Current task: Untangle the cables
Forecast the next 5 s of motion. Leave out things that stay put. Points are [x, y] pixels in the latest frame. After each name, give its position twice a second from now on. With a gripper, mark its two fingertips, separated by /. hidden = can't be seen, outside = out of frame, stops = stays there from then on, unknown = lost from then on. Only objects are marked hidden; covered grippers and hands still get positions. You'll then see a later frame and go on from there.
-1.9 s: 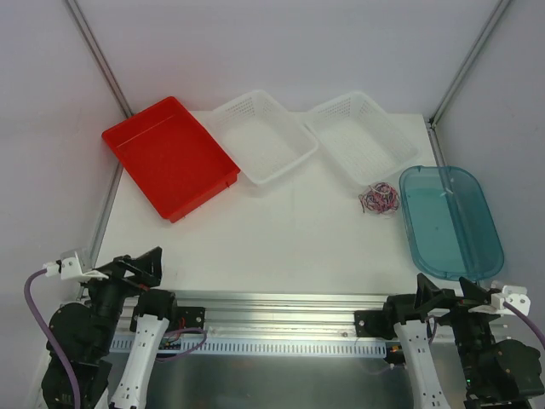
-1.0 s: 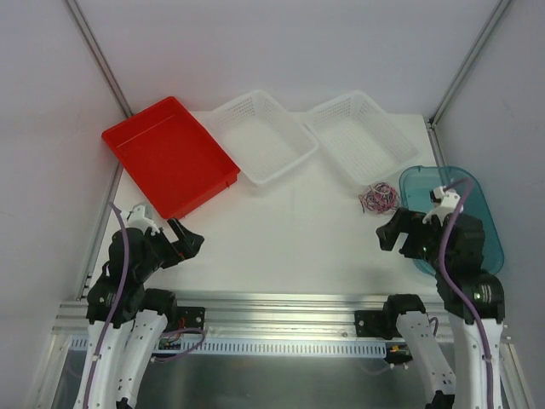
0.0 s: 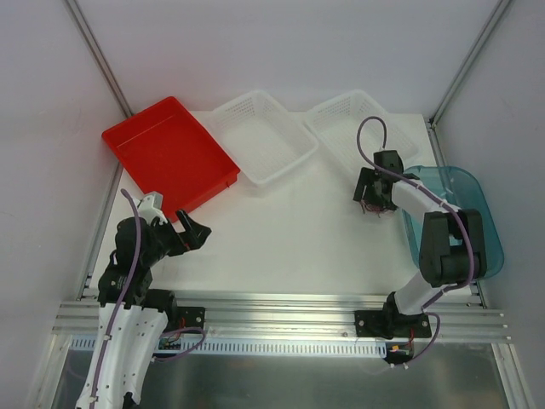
red cable: [379, 200] [358, 216] hidden [295, 254] [296, 253] [294, 252] [292, 250] [286, 229] [285, 236] [280, 244] [277, 258]
red cable: [379, 200] [358, 216] hidden [295, 254] [297, 253] [295, 252] [293, 251] [334, 240] [356, 253] [359, 261] [357, 267]
red cable: [379, 200] [358, 216] hidden [295, 254] [297, 253] [295, 252] [293, 251] [334, 240] [356, 253] [359, 261] [357, 267]
tangle of dark purple cables: [377, 200] [357, 215] hidden [294, 254] [295, 251] [294, 250] [293, 247] [333, 237] [351, 247] [352, 254] [349, 258]
white cable: [378, 200] [357, 216] hidden [294, 254] [295, 252] [294, 251] [293, 249] [333, 238] [351, 250] [353, 257] [349, 261]
robot's left gripper: [185, 234]/[209, 228] [188, 235]/[212, 229] [206, 241]/[227, 237] [230, 262]/[253, 256] [263, 248]/[287, 245] [278, 250]/[279, 250] [271, 241]/[272, 241] [195, 200]/[196, 200] [172, 207]/[173, 207] [165, 210]/[165, 210] [189, 238]/[209, 235]
robot's right gripper: [359, 199]/[381, 205] [343, 210]/[343, 210] [279, 265]/[290, 258] [289, 252]/[314, 242] [330, 245]/[356, 246] [311, 243]/[335, 245] [304, 246]/[312, 247] [350, 236]/[353, 237] [377, 238]/[390, 240] [380, 232]/[400, 236] [360, 249]/[387, 253]

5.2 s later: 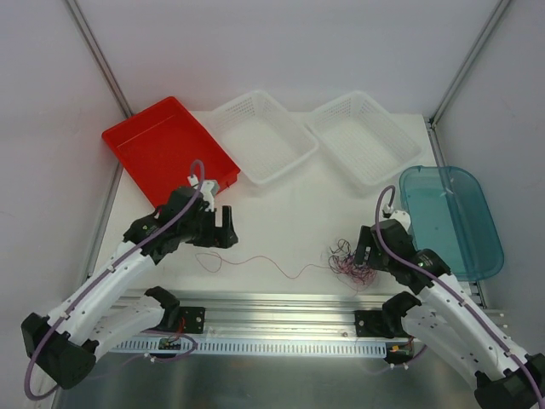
red cable: [277, 266] [277, 266] [276, 265] [270, 254] [235, 219] [212, 210] [217, 223] [218, 234] [218, 236] [218, 236] [223, 238]
red cable: [356, 269] [356, 269] [355, 270] [349, 268] [343, 263] stops
red cable: [356, 269] [356, 269] [355, 270] [349, 268] [344, 263] [346, 266] stops
tangle of dark purple cables: [348, 260] [348, 260] [348, 260] [343, 257] [338, 254] stops
white cable: [347, 262] [347, 262] [346, 263] [343, 261] [337, 257] stops
robot's left gripper: [212, 236]/[237, 239] [282, 248]/[300, 265] [303, 267]/[305, 270] [294, 247]/[294, 248] [225, 192]/[226, 192] [190, 174]/[191, 174] [216, 210]/[217, 210] [202, 241]/[206, 240] [190, 242]/[217, 232] [204, 237]/[219, 232] [217, 241]/[218, 241]
robot's right gripper: [358, 254]/[385, 259] [351, 252]/[377, 258] [349, 253]/[374, 259] [357, 259]/[366, 262] [368, 260]/[368, 260] [375, 245]/[375, 245] [353, 244]/[368, 247] [341, 249]/[363, 252] [337, 251]/[360, 253] stops

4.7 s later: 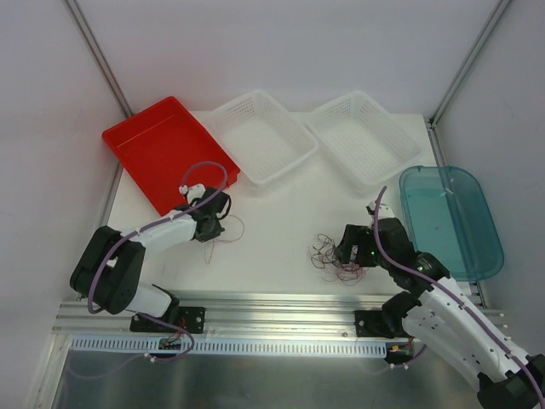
red cable: [219, 235] [226, 241] [214, 201] [180, 158] [187, 167] [186, 172] [186, 172] [186, 172] [187, 173] [188, 175] [189, 166]
robot's left gripper: [212, 234]/[213, 234] [221, 233]/[222, 232] [213, 150]/[214, 150] [174, 97]/[175, 97] [169, 130]/[181, 127] [179, 178]/[203, 166] [194, 193]/[203, 183] [194, 194]/[201, 184] [195, 193]/[200, 185] [196, 195]/[197, 193] [187, 174]/[187, 173]
robot's right gripper: [335, 251]/[360, 252] [336, 253]/[363, 253] [342, 246]/[369, 246] [340, 246]/[367, 245] [338, 248]/[365, 247] stops

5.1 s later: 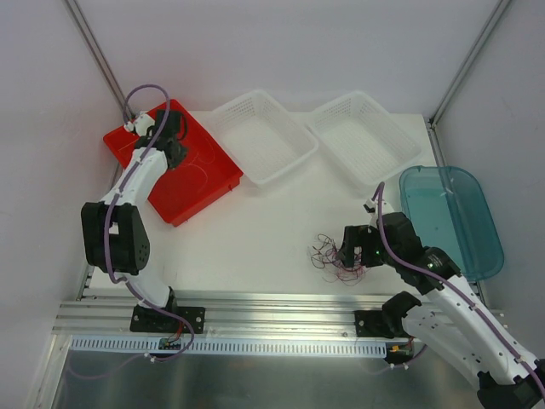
red cable: [189, 163] [181, 153] [179, 162] stops
red cable: [345, 266] [345, 266] [345, 266] [333, 258] [310, 228] [307, 226] [301, 246] [301, 246] [301, 246] [298, 243] [277, 221]
red cable: [347, 267] [347, 267] [347, 267] [334, 259] [311, 228] [309, 226] [313, 248] [312, 247] [312, 247] [311, 246] [308, 239]
tangle of dark purple cables: [336, 256] [336, 256] [336, 256] [326, 251] [306, 227] [305, 222] [311, 242] [310, 237] stops
white cable: [335, 259] [335, 259] [335, 259] [326, 255] [308, 233] [305, 231] [309, 246] [308, 243] stops
robot's left gripper: [177, 160]/[177, 160] [167, 155]/[182, 145] [182, 174]/[210, 164] [210, 214]/[237, 215] [212, 211]/[238, 216] [221, 212]/[245, 218] [241, 225]/[263, 236] [263, 239]/[285, 253] [273, 232]/[286, 250] [278, 237]/[278, 237] [263, 220]/[263, 220]
robot's right gripper: [339, 254]/[366, 250] [341, 254]/[369, 251] [341, 254]/[367, 255] [338, 241]/[338, 241] [320, 184]/[320, 184] [313, 180]/[313, 180] [287, 236]/[305, 228] [322, 228]/[351, 224] [330, 239]/[359, 237] [321, 238]/[348, 236] [302, 231]/[326, 231]

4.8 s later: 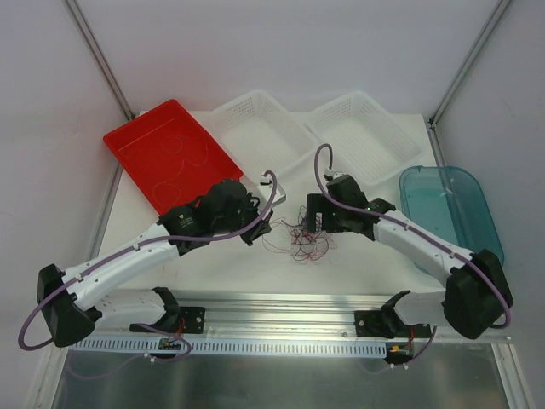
red cable: [291, 239] [257, 195] [215, 175] [241, 211] [253, 228] [254, 229] [243, 220] [232, 218] [225, 221] stops
red cable: [311, 245] [305, 231] [312, 218] [310, 243] [310, 254] [310, 255] [321, 231] [326, 219] [315, 229] [304, 244] [304, 253]
tangle of dark purple cables: [308, 237] [312, 232] [349, 229] [351, 238] [351, 242] [349, 243] [352, 239] [344, 238] [331, 240] [329, 242] [329, 245]
white cable: [307, 242] [307, 235] [333, 228] [334, 239] [334, 243] [334, 244] [332, 234] [320, 228] [303, 231] [300, 237] [298, 241]
robot's left gripper: [271, 228]/[271, 229] [227, 170]/[228, 171] [163, 147]/[164, 147] [221, 188]/[222, 188] [245, 213]/[245, 213] [242, 218]/[242, 218] [219, 213]/[220, 213] [190, 216]/[191, 216] [186, 218]/[187, 218] [204, 205]/[205, 205] [209, 207]/[210, 207]
robot's right gripper: [306, 227]/[332, 226] [323, 236]/[336, 237] [366, 234]/[373, 237] [353, 226]/[374, 230] [297, 231]/[313, 227] [279, 245]/[285, 243] [305, 215]/[305, 215] [388, 184]/[388, 184] [394, 187]/[394, 187] [333, 232]/[350, 228] [267, 245]/[278, 237]

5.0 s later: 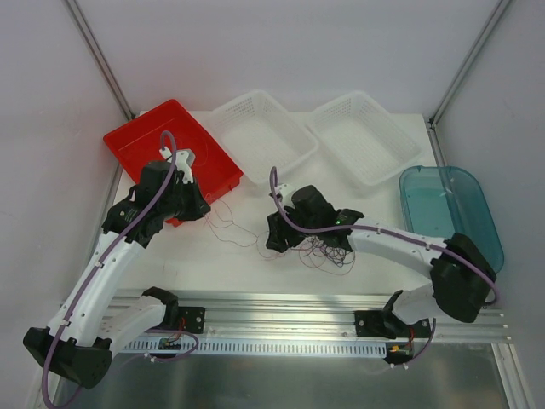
red cable: [227, 222] [223, 218] [219, 214] [214, 213] [204, 221] [204, 217] [207, 216] [211, 218] [212, 219] [208, 221] [199, 225]
red cable: [304, 253] [308, 240] [311, 227] [317, 218] [326, 226] [312, 232] [303, 236] [304, 236] [304, 236] [309, 232] [340, 219]
white cable: [298, 241] [297, 239] [296, 238] [293, 237] [285, 243] stops
robot's left gripper: [209, 207]/[210, 207] [208, 207]/[209, 207] [190, 205]/[191, 205] [174, 203]/[175, 203] [156, 205]/[157, 204] [169, 199]/[170, 199] [193, 206]/[193, 206] [199, 210]/[199, 209] [200, 212]/[201, 212] [194, 215]/[195, 215] [184, 221]/[185, 221]
robot's right gripper: [267, 245]/[278, 237] [251, 255]/[253, 254] [292, 229]/[292, 229] [367, 211]/[367, 211] [413, 201]/[413, 201] [373, 213]/[373, 213] [318, 223]/[336, 215] [256, 223]/[269, 214] [250, 219]/[264, 210] [271, 209]/[271, 209] [358, 157]/[358, 157]

